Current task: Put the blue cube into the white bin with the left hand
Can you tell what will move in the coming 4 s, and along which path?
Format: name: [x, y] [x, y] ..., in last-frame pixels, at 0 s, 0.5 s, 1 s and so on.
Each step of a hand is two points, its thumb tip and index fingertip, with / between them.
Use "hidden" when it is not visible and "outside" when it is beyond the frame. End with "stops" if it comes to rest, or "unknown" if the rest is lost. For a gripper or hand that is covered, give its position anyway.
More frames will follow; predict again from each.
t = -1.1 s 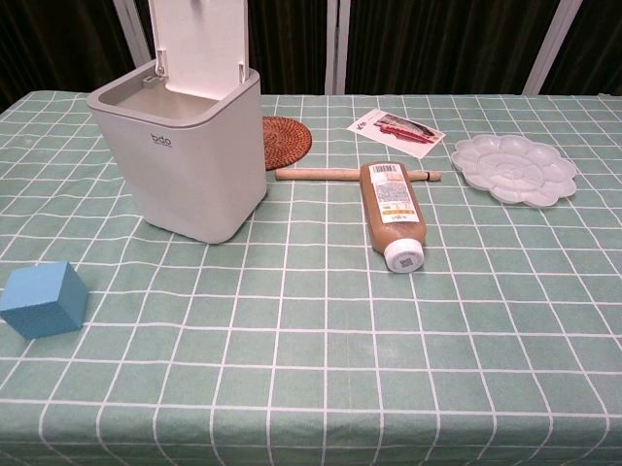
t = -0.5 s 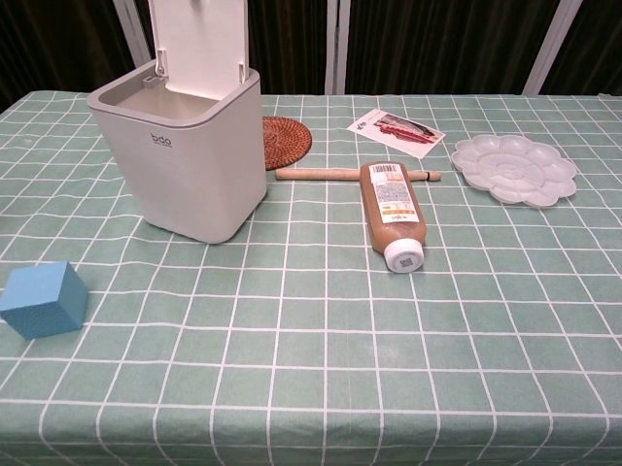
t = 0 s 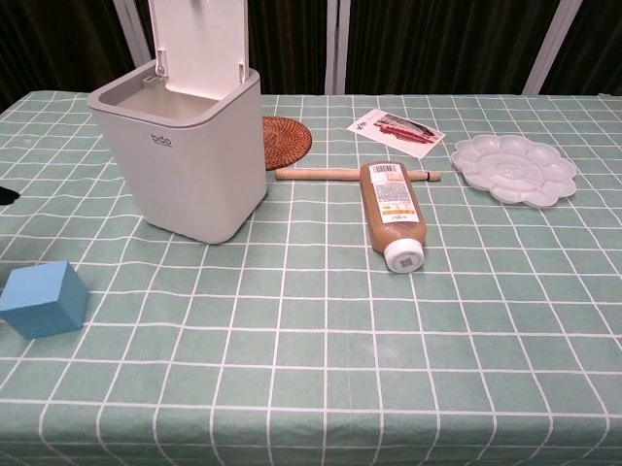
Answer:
blue cube: [44, 299] [44, 299] [44, 299] [33, 272] [7, 203] [62, 48] [170, 42] [192, 92] hidden
left robot hand: [0, 306]/[18, 196] [9, 334]/[66, 222] [32, 341]/[89, 246] [34, 302]/[68, 233] [6, 224]/[13, 163] outside [170, 30]/[198, 3] [189, 69]/[210, 7] outside

